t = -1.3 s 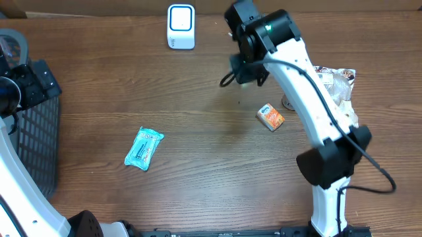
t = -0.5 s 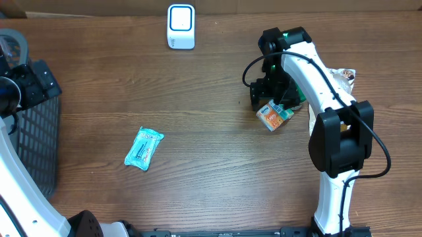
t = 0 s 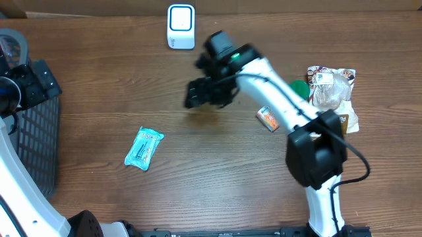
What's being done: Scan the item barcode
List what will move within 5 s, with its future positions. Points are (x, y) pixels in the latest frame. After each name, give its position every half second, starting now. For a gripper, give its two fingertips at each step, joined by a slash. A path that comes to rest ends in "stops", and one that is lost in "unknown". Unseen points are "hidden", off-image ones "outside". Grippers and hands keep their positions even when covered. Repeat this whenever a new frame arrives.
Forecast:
teal wipes packet: (144, 149) (145, 149) (146, 149) (151, 144) (175, 117) (176, 113) (175, 114) (182, 115) (186, 116) (184, 116) (187, 118)
robot's right gripper: (184, 109)/(205, 105) (150, 143)/(167, 136) (152, 143)/(158, 140) (171, 129)/(171, 129) (192, 102)/(201, 100) (181, 119)/(196, 120) (183, 117)/(185, 117) (194, 116)/(194, 116) (196, 109)/(212, 104) (188, 124)/(199, 123) (193, 124)/(193, 124)

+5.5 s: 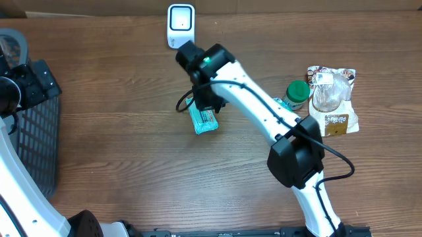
teal wipes packet: (202, 115) (199, 114) (191, 114) (180, 113) (168, 113) (166, 121) (164, 130) (160, 131) stops
robot's right gripper: (217, 106)/(217, 106) (184, 122)/(201, 109) (194, 126)/(204, 116) (202, 119)/(202, 119) (169, 114)/(169, 114) (169, 127)/(169, 127) (196, 110)/(202, 112) (172, 138)/(176, 137) (168, 138)/(172, 136) (146, 121)/(152, 118) (146, 149)/(153, 145)

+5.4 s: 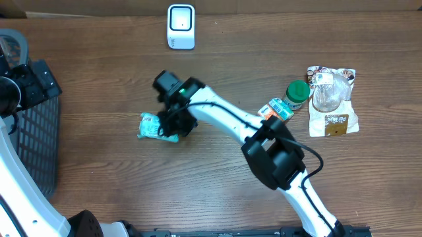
teal wipes packet: (159, 128) (164, 134) (164, 134) (161, 135) (166, 122) (192, 81) (207, 58) (202, 56) (195, 38) (187, 19) (181, 4)
robot's right gripper: (170, 133)/(175, 132) (176, 112)/(187, 110) (174, 118)/(183, 113) (166, 128)/(173, 126) (170, 127)/(170, 127) (214, 60)/(214, 60) (230, 59)/(230, 59) (219, 36)/(219, 35) outside outside outside

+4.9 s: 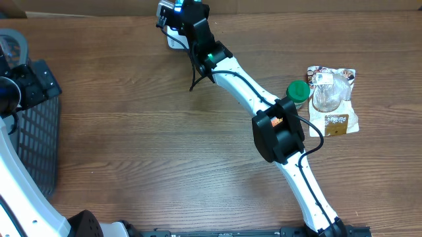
teal wipes packet: (181, 4) (180, 3) hidden hidden (332, 79) (326, 95) (322, 104) stops
robot's right gripper: outside (186, 2)/(186, 2) (219, 9)/(220, 9) (321, 43)/(321, 43) (340, 80)/(349, 87) (329, 77)/(348, 89) (307, 89)/(346, 98) (313, 55)/(354, 64) (325, 56)/(364, 61) (325, 103)/(358, 108) (312, 124)/(340, 127)

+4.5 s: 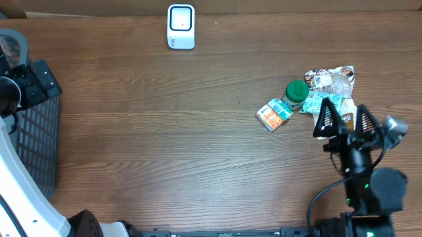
robot's left gripper: (13, 99)/(56, 80) (13, 99)/(56, 80) (13, 99)/(56, 80) (13, 99)/(56, 80) (13, 99)/(56, 80) (13, 99)/(56, 80) (16, 82)/(72, 72) (77, 106)/(120, 105) (96, 133)/(134, 131) (100, 140)/(137, 138) (100, 140)/(136, 138)
robot's right gripper: (325, 103)/(358, 108) (312, 124)/(340, 127) (308, 129)/(335, 133) stops

